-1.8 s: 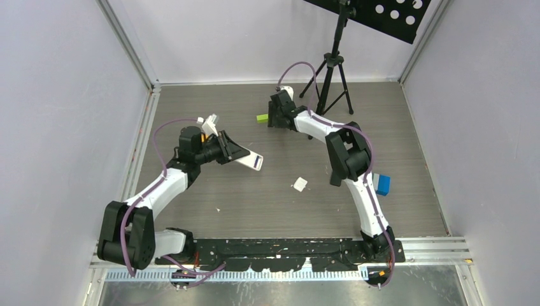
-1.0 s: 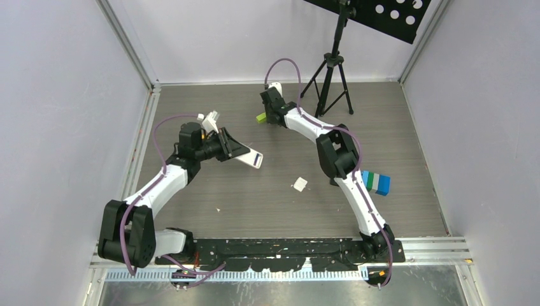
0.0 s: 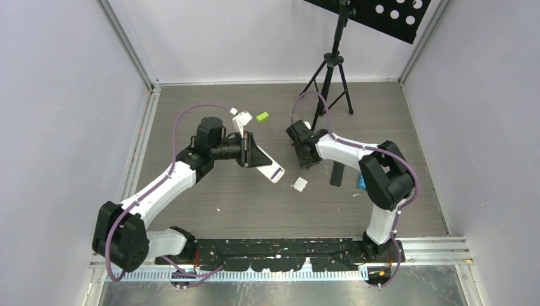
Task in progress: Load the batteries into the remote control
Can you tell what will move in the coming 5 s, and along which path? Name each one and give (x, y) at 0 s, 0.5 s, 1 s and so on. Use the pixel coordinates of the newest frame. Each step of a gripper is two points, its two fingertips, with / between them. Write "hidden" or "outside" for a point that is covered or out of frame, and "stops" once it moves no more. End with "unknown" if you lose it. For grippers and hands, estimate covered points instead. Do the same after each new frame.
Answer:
white remote control: (268, 167) (269, 167) (269, 168) (269, 170) (267, 168) (264, 165) (260, 165) (256, 165) stops
robot's left gripper: (270, 161)/(272, 161) (270, 161)/(272, 162) (271, 161)/(272, 163) (272, 163)/(272, 165) (272, 163)/(272, 164) (261, 157)/(263, 158) (254, 157)/(257, 158) stops
robot's right gripper: (306, 165)/(309, 165) (298, 163)/(312, 160) (280, 160)/(292, 155) (275, 174)/(277, 170) (274, 173)/(277, 168) (282, 151)/(292, 151) (301, 151)/(307, 160) (302, 149)/(306, 162) (303, 152)/(307, 164) (306, 156)/(310, 167) (316, 156)/(321, 169)

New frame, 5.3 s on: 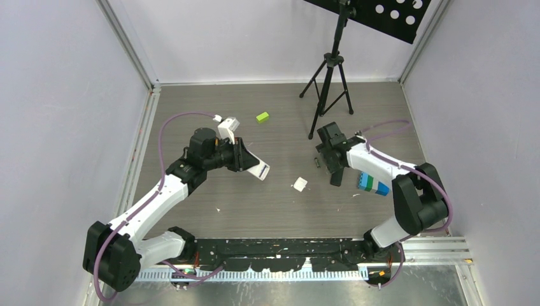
white remote control: (255, 165) (255, 165) (254, 165) (249, 164) (241, 165) (237, 170) (235, 172) (232, 172) (232, 171) (233, 171) (236, 171)
small dark battery: (317, 162) (319, 162) (317, 163) (316, 161) hidden (316, 162) (312, 164) (303, 165) stops
robot's left gripper: (256, 160)/(258, 161) (255, 160)/(258, 160) (255, 160)/(258, 160) (251, 159)/(253, 160) (241, 159)/(244, 160) (237, 165)/(240, 166) (237, 167)/(239, 168) (235, 166)/(237, 168) (233, 164)/(236, 166) (234, 164)/(236, 165) (237, 164)/(240, 165)
robot's right gripper: (321, 152)/(329, 165) (310, 150)/(324, 154) (315, 161)/(322, 161) (317, 162)/(317, 162) (309, 143)/(323, 155) (316, 154)/(323, 159) (320, 162)/(322, 164) (310, 164)/(310, 165) (306, 164)/(307, 168) (305, 153)/(315, 167) (299, 168)/(315, 161)

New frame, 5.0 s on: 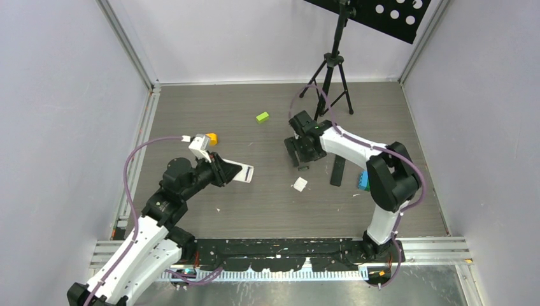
white remote control: (236, 171) (237, 169) (239, 168) (242, 168) (242, 167) (248, 166) (261, 163) stops
small dark battery: (304, 167) hidden hidden hidden (304, 161) (286, 151) (271, 168) (273, 168) stops
robot's left gripper: (237, 165)/(240, 165) (238, 164)/(241, 164) (239, 163)/(242, 164) (243, 163)/(246, 163) (243, 163)/(246, 163) (247, 161)/(249, 160) (261, 158)/(262, 157) stops
robot's right gripper: (297, 165)/(314, 159) (304, 173)/(314, 162) (305, 167)/(306, 166) (301, 166)/(308, 159) (302, 159)/(303, 159) (287, 147)/(287, 147) (273, 160)/(273, 161) (277, 168)/(277, 168) stops

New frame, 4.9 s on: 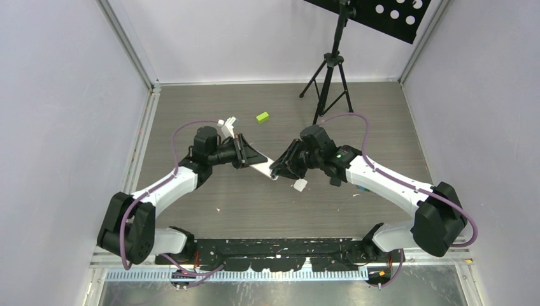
white remote control: (262, 165) (263, 161) (262, 166) (260, 175) (257, 181) stops
small dark battery: (274, 173) (274, 167) (272, 173) (269, 182) (265, 189) (264, 191) hidden hidden hidden hidden hidden
robot's left gripper: (265, 160)/(266, 159) (264, 155)/(265, 154) (264, 157)/(266, 156) (262, 170)/(263, 168) (259, 177)/(261, 175) stops
robot's right gripper: (272, 167)/(277, 172) (275, 169)/(277, 172) (272, 161)/(286, 168) (273, 179)/(286, 176) (268, 192)/(280, 185) (266, 192)/(278, 186) (265, 192)/(275, 187) (265, 192)/(272, 188) (263, 192)/(270, 188) (261, 195)/(265, 192) (262, 198)/(266, 193)

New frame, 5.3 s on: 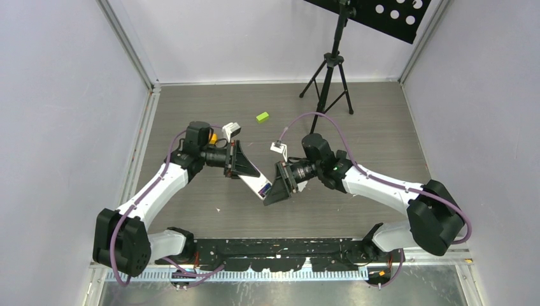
white remote control: (256, 182) (254, 180) (251, 177) (249, 175) (240, 172) (238, 172) (242, 169) (253, 157) (262, 150) stops
small dark battery: (265, 189) (262, 188) (260, 185) (258, 181) (250, 176) (247, 177) (252, 173) (264, 160) (273, 152) stops
white battery cover: (300, 184) (300, 184) (300, 184) (300, 184) (300, 184) (300, 184) (294, 173) (282, 150) (273, 142) stops
robot's left gripper: (259, 176)/(260, 174) (259, 176)/(260, 174) (259, 175)/(259, 174) (250, 169)/(252, 169) (239, 166)/(242, 165) (237, 167)/(240, 167) (238, 166)/(241, 165) (253, 150)/(254, 148) (260, 146)/(261, 144) (261, 142)/(262, 140) (262, 140)/(262, 138)
robot's right gripper: (264, 203)/(267, 198) (260, 193)/(261, 192) (259, 192)/(263, 190) (278, 163)/(286, 167) (294, 182)/(300, 185) (295, 180)/(299, 181) (295, 178)/(295, 178) (283, 144)/(283, 144) (272, 137)/(272, 137) (270, 140)/(270, 140) (268, 139)/(268, 139)

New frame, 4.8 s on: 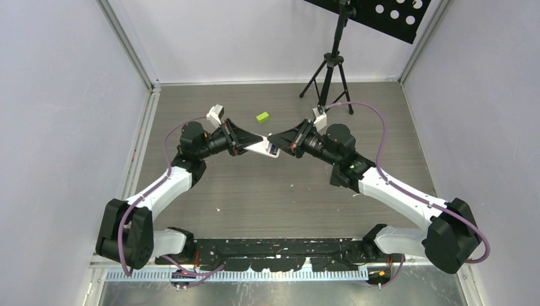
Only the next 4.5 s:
white battery cover: (268, 141) (270, 140) (273, 140) (276, 144) (275, 145) (275, 145) (275, 145) (272, 141) (270, 139) (278, 159)
robot's left gripper: (262, 140)/(262, 138) (263, 138)/(263, 136) (263, 138)/(263, 135) (263, 137)/(263, 135) (262, 138)/(262, 136) (262, 138)/(262, 135) (262, 138)/(262, 136) (260, 135)/(259, 132) (259, 133)/(259, 131) (270, 146)/(271, 145)
robot's right gripper: (268, 139)/(268, 139) (268, 137)/(268, 137) (272, 137)/(272, 138) (278, 141)/(279, 143) (279, 144)/(282, 150) (278, 144)/(285, 154) (278, 146)/(280, 150) (273, 144)/(275, 146) (270, 141)/(271, 143) (270, 150)/(274, 154)

